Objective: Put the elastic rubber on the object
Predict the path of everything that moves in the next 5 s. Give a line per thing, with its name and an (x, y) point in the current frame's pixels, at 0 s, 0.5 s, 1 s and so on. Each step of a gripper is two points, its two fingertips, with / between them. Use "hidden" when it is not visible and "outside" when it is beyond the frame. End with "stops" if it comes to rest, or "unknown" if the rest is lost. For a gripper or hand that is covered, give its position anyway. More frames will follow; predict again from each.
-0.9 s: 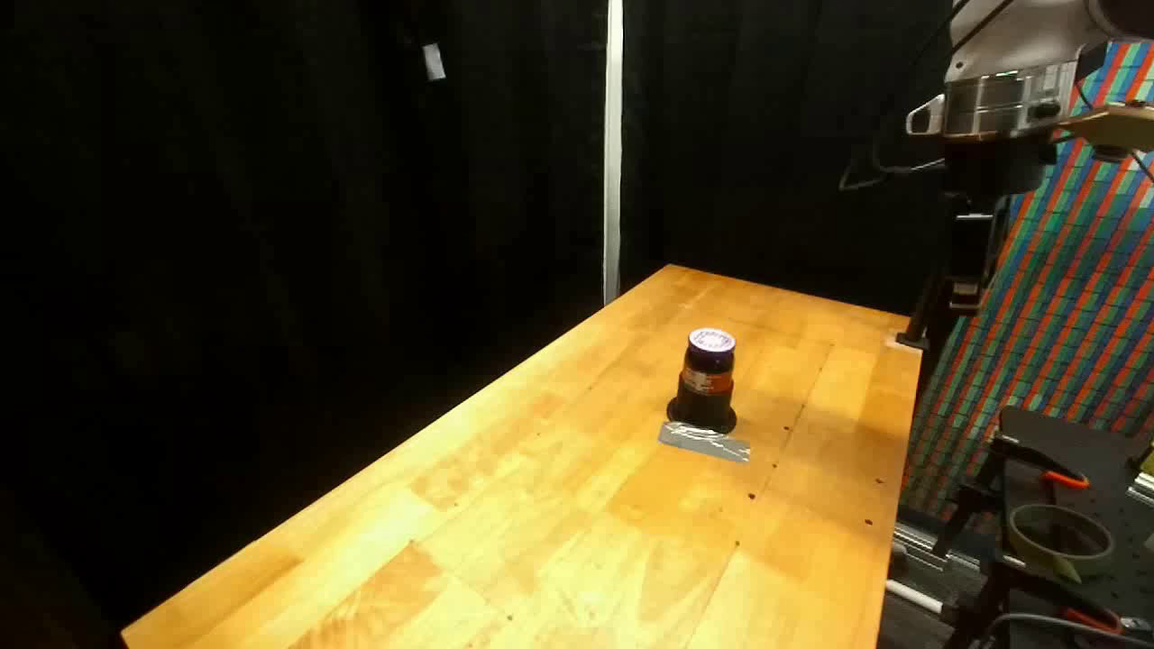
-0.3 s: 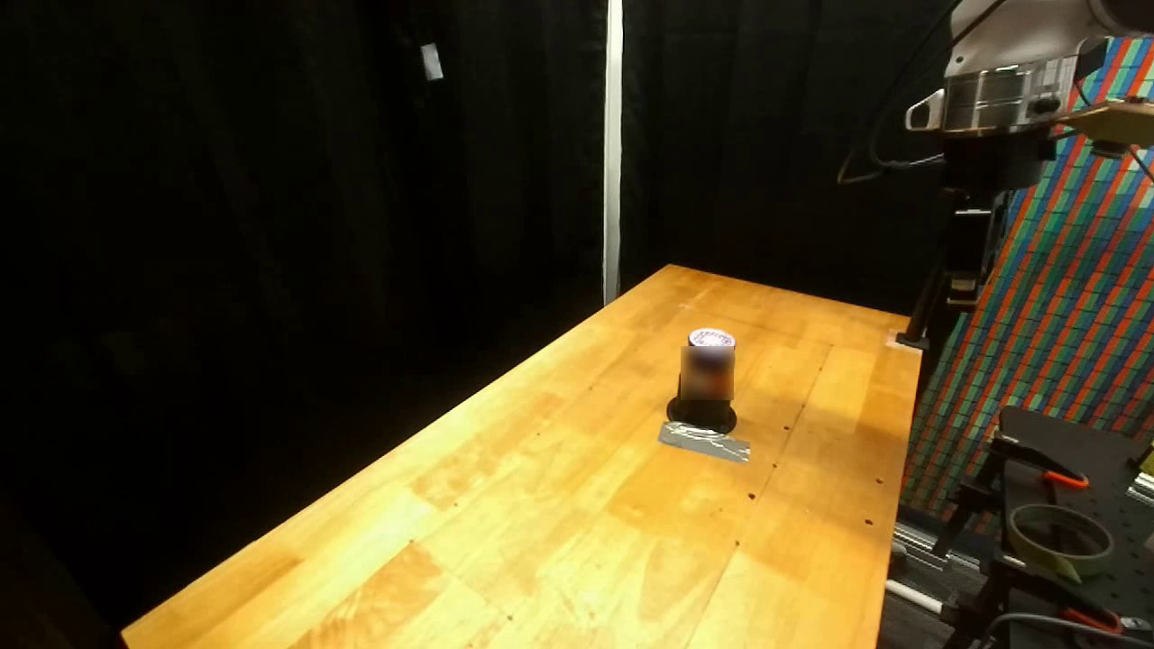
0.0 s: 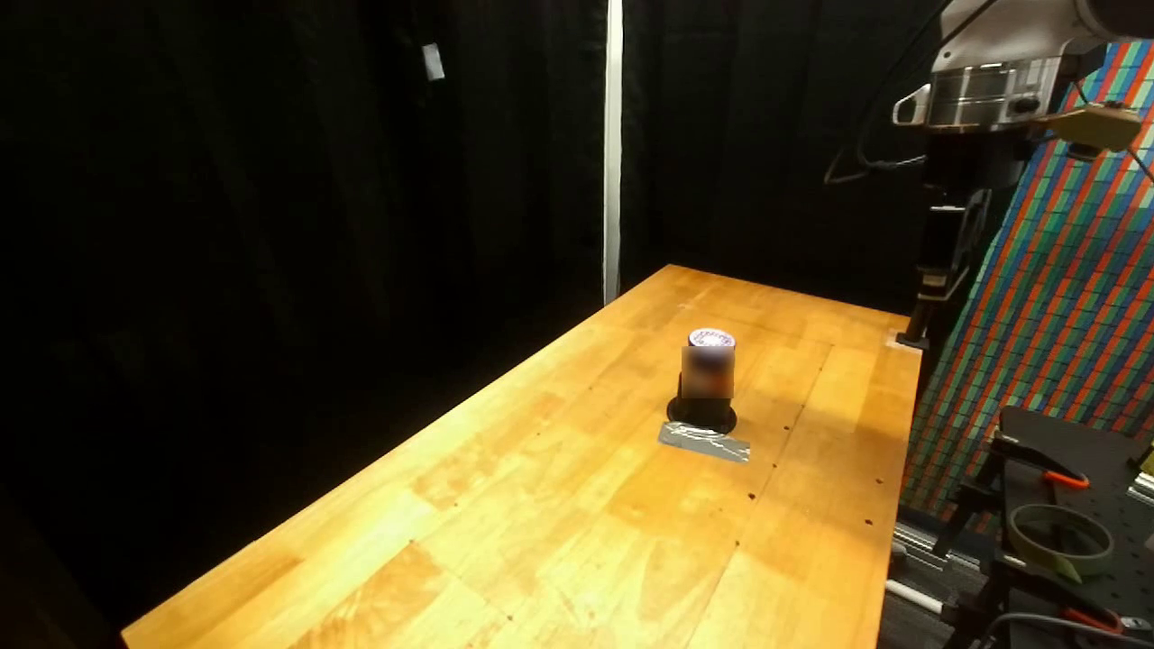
thin rubber band: (941, 288) (806, 302) (710, 312) (698, 324) (705, 337) (722, 343) (728, 353) (728, 361) (725, 363) stops
gripper: (950, 280)/(932, 305) (819, 293)/(785, 316) (731, 309)/(691, 328) (718, 321)/(681, 339) (724, 336)/(691, 355) (739, 340)/(710, 358) (752, 354)/(723, 374) (761, 366)/(736, 382) (759, 383)/(750, 388) (749, 372)/(744, 373) (749, 365)/(745, 365)

